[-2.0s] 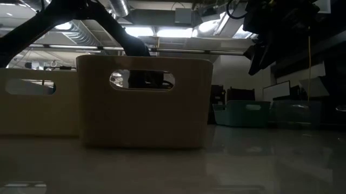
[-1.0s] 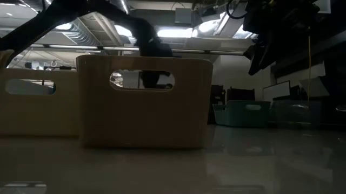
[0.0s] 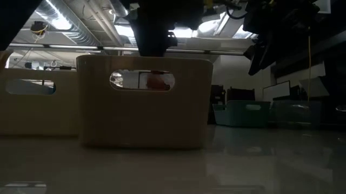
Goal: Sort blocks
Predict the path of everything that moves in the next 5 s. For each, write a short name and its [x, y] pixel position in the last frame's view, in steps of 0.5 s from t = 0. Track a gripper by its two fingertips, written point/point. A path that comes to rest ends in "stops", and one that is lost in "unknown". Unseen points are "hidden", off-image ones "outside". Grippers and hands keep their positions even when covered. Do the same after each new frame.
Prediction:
yellow plastic bin: [1, 61] [1, 63] [1, 78] [1, 94] [11, 110] [12, 110] [12, 110] [12, 110] [10, 109] [9, 108] [7, 107]
cream plastic bin: [32, 102] [32, 102] [32, 102] [32, 102] [36, 102] [36, 102] [37, 102] [37, 102] [38, 103] stops
robot's left gripper: [152, 72]/[146, 68] [128, 41]/[121, 29] outside outside [26, 80]/[10, 77] [128, 6]/[126, 4] [132, 18]/[133, 18] [148, 74]/[148, 74] [149, 111]/[149, 111] [157, 108]/[157, 108] [167, 103]/[167, 103]
robot's right gripper: [262, 64]/[252, 70] [262, 64]/[252, 70] [251, 57]/[242, 64] [239, 48]/[231, 55] [239, 47]/[231, 54] [203, 37]/[202, 41] [187, 66]/[189, 68] [193, 64]/[194, 66] [202, 78]/[203, 80] [202, 78]/[203, 80] [204, 81]/[205, 82]

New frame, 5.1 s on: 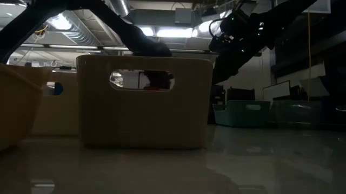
robot's left gripper: [170, 102]/[170, 102] [188, 95]/[188, 95] [178, 107]/[178, 107] [165, 112]/[165, 112] [158, 114]/[158, 114] [157, 120]/[157, 120] [158, 120]/[158, 120] [164, 120]/[164, 120] [181, 122]/[181, 122] [190, 112]/[190, 112] [183, 64]/[183, 64]
robot's right gripper: [204, 81]/[205, 83] [205, 81]/[205, 83] [206, 82]/[206, 84] [206, 82]/[206, 84] [206, 82]/[206, 84] [205, 82]/[206, 84] [205, 82]/[206, 84] [205, 82]/[206, 84] [206, 83]/[207, 84] [210, 87]/[211, 89] [190, 91]/[191, 92]

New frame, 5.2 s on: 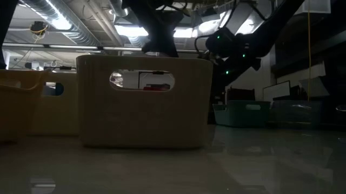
robot's left gripper: [177, 59]/[177, 59] [175, 59]/[175, 59] [169, 43]/[169, 43] [138, 38]/[138, 38] [122, 73]/[122, 73] [144, 81]/[144, 81] [140, 92]/[140, 92] [132, 121]/[132, 121] [146, 120]/[146, 120] [158, 109]/[158, 109] [147, 109]/[147, 109]
robot's right gripper: [187, 101]/[188, 101] [186, 121]/[187, 119] [188, 125]/[189, 124] [186, 90]/[187, 91] [185, 51]/[181, 56] [188, 28]/[181, 36] [180, 46]/[171, 54] [180, 61]/[176, 63] [177, 67]/[177, 69] [175, 78]/[179, 80] [168, 89]/[176, 93]

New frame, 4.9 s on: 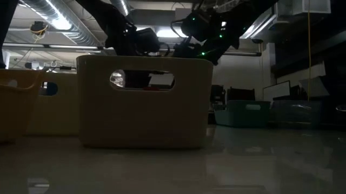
robot's left gripper: [150, 105]/[150, 104] [150, 126]/[150, 126] [167, 111]/[167, 111] [144, 105]/[144, 105] [148, 87]/[148, 87] [152, 83]/[152, 83] [152, 83]/[152, 83] [151, 77]/[151, 77] [127, 40]/[127, 40] [96, 54]/[96, 54] [98, 62]/[98, 62]
robot's right gripper: [169, 89]/[177, 92] [169, 91]/[177, 94] [170, 91]/[180, 94] [173, 95]/[172, 92] [177, 102]/[171, 98] [166, 116]/[161, 112] [178, 123]/[172, 120] [176, 123]/[174, 121] [174, 115]/[172, 113] [137, 62]/[136, 63] outside

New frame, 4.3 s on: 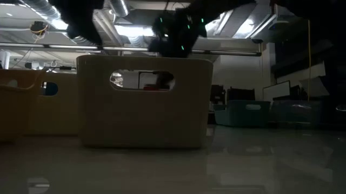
robot's left gripper: [103, 45]/[103, 45] [97, 61]/[97, 61] [99, 61]/[99, 61] [100, 60]/[100, 60] [100, 60]/[100, 60] [113, 54]/[113, 54] [133, 63]/[133, 63] [140, 69]/[140, 69] [140, 68]/[140, 68] [140, 68]/[140, 68] [134, 53]/[134, 53]
robot's right gripper: [157, 86]/[156, 86] [83, 11]/[82, 16] outside outside [62, 39]/[65, 32] [178, 71]/[169, 70] [202, 96]/[192, 98] [201, 121]/[190, 119] [202, 127]/[195, 126] [189, 102]/[187, 101] [154, 65]/[153, 65]

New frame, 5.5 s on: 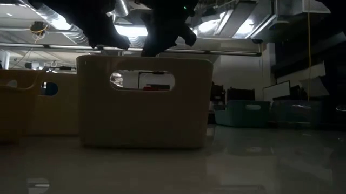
dark blue block: hidden hidden hidden hidden hidden hidden hidden hidden [53, 42] [13, 43] hidden
robot's left gripper: [129, 48]/[129, 48] [139, 57]/[140, 57] [158, 76]/[161, 75] [148, 102]/[148, 102] [146, 116]/[146, 118] [143, 124]/[144, 126] [143, 119]/[144, 119] [131, 69]/[131, 65] [4, 39]/outside outside [6, 63]/outside
robot's right gripper: [143, 54]/[142, 54] [153, 59]/[153, 59] [190, 52]/[190, 52] [207, 34]/[207, 34] [213, 49]/[214, 49] [217, 73]/[217, 74] [203, 91]/[204, 91] [195, 84]/[195, 85] [193, 81]/[193, 82] [191, 78]/[191, 78] [192, 81]/[192, 81]

